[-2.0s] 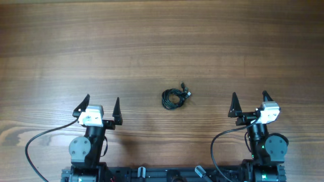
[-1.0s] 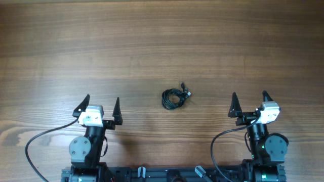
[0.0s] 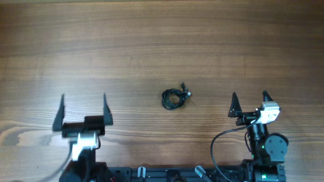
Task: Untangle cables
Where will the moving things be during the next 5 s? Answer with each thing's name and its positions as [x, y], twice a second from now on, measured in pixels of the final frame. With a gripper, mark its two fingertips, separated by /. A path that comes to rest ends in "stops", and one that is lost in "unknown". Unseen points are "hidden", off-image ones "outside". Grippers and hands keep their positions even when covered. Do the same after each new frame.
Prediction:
thin black cable: [175, 98] [175, 98] [177, 98] [178, 99] [179, 100] [184, 94] [204, 55] [214, 43] [147, 22] [195, 39] [190, 31]
thicker black USB cable: [175, 98] [175, 98] [177, 98] [178, 99] [179, 100] [184, 94] [204, 55] [214, 43] [147, 22] [195, 39] [190, 31]
long thin black USB cable: [175, 98] [175, 98] [177, 98] [178, 99] [179, 100] [184, 94] [204, 55] [214, 43] [147, 22] [195, 39] [190, 31]
robot's left gripper: [66, 93]/[104, 93] [90, 30]/[118, 44] [161, 77]/[181, 81] [154, 96]/[165, 95] [158, 95]/[173, 93] [177, 88]/[177, 88] [187, 53]/[187, 53] [198, 47]/[198, 47] [141, 25]/[141, 25] [184, 41]/[184, 41] [180, 32]/[180, 32]
robot's right gripper: [235, 93]/[263, 91] [235, 93]/[263, 91] [235, 93]/[263, 91] [235, 93]/[263, 91] [235, 93]/[263, 91] [235, 93]/[263, 91] [230, 96]/[251, 88] [203, 61]/[207, 63] [217, 56]/[218, 56] [199, 55]/[205, 61] [198, 49]/[211, 43]

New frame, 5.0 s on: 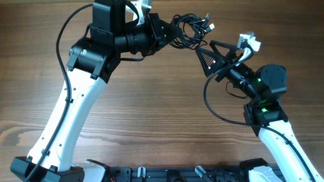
thin black cable: [190, 31] [196, 35] [240, 83] [200, 59] [243, 87] [225, 68] [227, 67] [225, 54] [223, 41] hidden [301, 86]
thicker black USB cable: [190, 31] [196, 35] [243, 96] [192, 72] [239, 104] [207, 91] [209, 91] [197, 77] [166, 59] [69, 40] [72, 31]
long thin black USB cable: [190, 31] [196, 35] [243, 96] [192, 72] [239, 104] [207, 91] [209, 91] [197, 77] [166, 59] [72, 40] [77, 32]
robot's left gripper: [180, 32]/[180, 32] [185, 36]/[185, 36] [128, 40]/[151, 28] [165, 51]/[186, 45] [190, 79]/[211, 72] [186, 89]/[208, 84] [191, 90]/[202, 89] [190, 86]/[190, 86] [164, 48]/[164, 48] outside [27, 7]/[27, 7]
robot's right gripper: [198, 49]/[211, 43] [204, 40]/[204, 40] [235, 26]/[235, 26] outside outside outside outside outside outside outside outside

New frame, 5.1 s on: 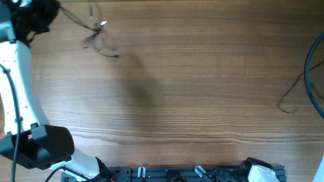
thin black cable: [301, 86] [263, 54] [235, 51] [228, 58] [198, 51] [78, 9] [44, 33] [43, 31] [39, 31] stops
thicker black USB cable: [90, 31] [118, 49] [121, 63] [121, 63] [121, 63] [121, 63] [121, 63] [121, 63] [123, 64] [124, 66] [126, 68]
long thin black USB cable: [95, 33] [126, 46] [117, 61] [117, 61] [117, 61] [117, 61] [117, 61] [117, 61] [118, 62] [120, 64] [121, 66]
robot's left gripper: [54, 5]/[54, 5] [96, 18]/[101, 14] [158, 27]/[177, 31] [222, 28]/[235, 49] [211, 7]/[211, 7] outside outside [23, 53]/[41, 39] [112, 66]/[133, 57] [75, 63]/[93, 45] [106, 76]/[112, 68]
robot's right gripper: outside outside outside outside outside outside outside/[228, 8] [200, 13]/[211, 16] [201, 33]/[221, 39] [201, 36]/[221, 43] [201, 36]/[220, 46]

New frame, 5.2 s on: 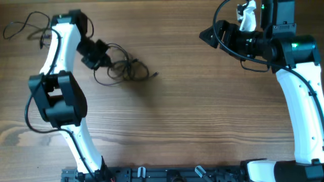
thicker black USB cable: [127, 68] [167, 25] [179, 21] [273, 20] [262, 40] [250, 61] [238, 81] [256, 56] [248, 41] [268, 51] [252, 52]
long thin black USB cable: [121, 67] [175, 56] [178, 58] [182, 53] [193, 61] [204, 68] [215, 76] [231, 56] [220, 57] [238, 88] [219, 94]
robot's left gripper: [113, 67]/[113, 67] outside outside outside outside outside [83, 0]/[83, 0] [84, 2]/[84, 2] [85, 2]/[85, 2] [138, 3]/[139, 3] [141, 9]/[141, 9]
robot's right gripper: [201, 36]/[221, 46] [191, 17]/[205, 20] [184, 1]/[203, 8] outside outside [236, 26]/[257, 40] [219, 58]/[238, 72] [224, 54]/[224, 54] outside outside outside

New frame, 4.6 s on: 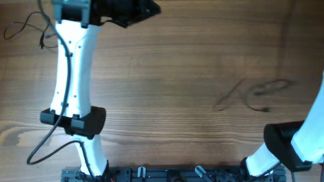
thicker black USB cable: [278, 56] [246, 52] [230, 56] [241, 54] [248, 53] [249, 50] [253, 36] [248, 39] [221, 36] [194, 44] [169, 45]
long thin black USB cable: [248, 96] [212, 93] [195, 95] [196, 94] [197, 94] [198, 94] [190, 84] [189, 88] stops
robot's left gripper: [158, 10]/[158, 10] [141, 10]/[141, 10] [172, 47]/[172, 47] [204, 73]/[217, 79] [226, 67]/[235, 81] [223, 83]/[223, 83] [198, 54]/[199, 55] [183, 38]/[187, 39] [152, 25]/[166, 16] [169, 23]/outside [169, 22]/outside

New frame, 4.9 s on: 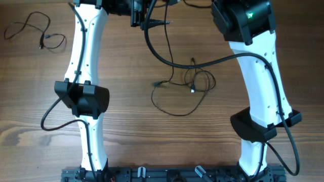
thicker black USB cable: [168, 45] [171, 43] [173, 43] [154, 28] [134, 14] [94, 31] [64, 45] [57, 45] [53, 46] [63, 50] [58, 69]
long thin black USB cable: [187, 88] [187, 87] [187, 87] [179, 66] [170, 44] [169, 39] stops
robot's left gripper: [169, 21]/outside [155, 16]/outside [177, 14]/[178, 10] outside outside outside outside [21, 5]/[21, 5] outside [46, 17]/[46, 17] [14, 59]/[15, 58]

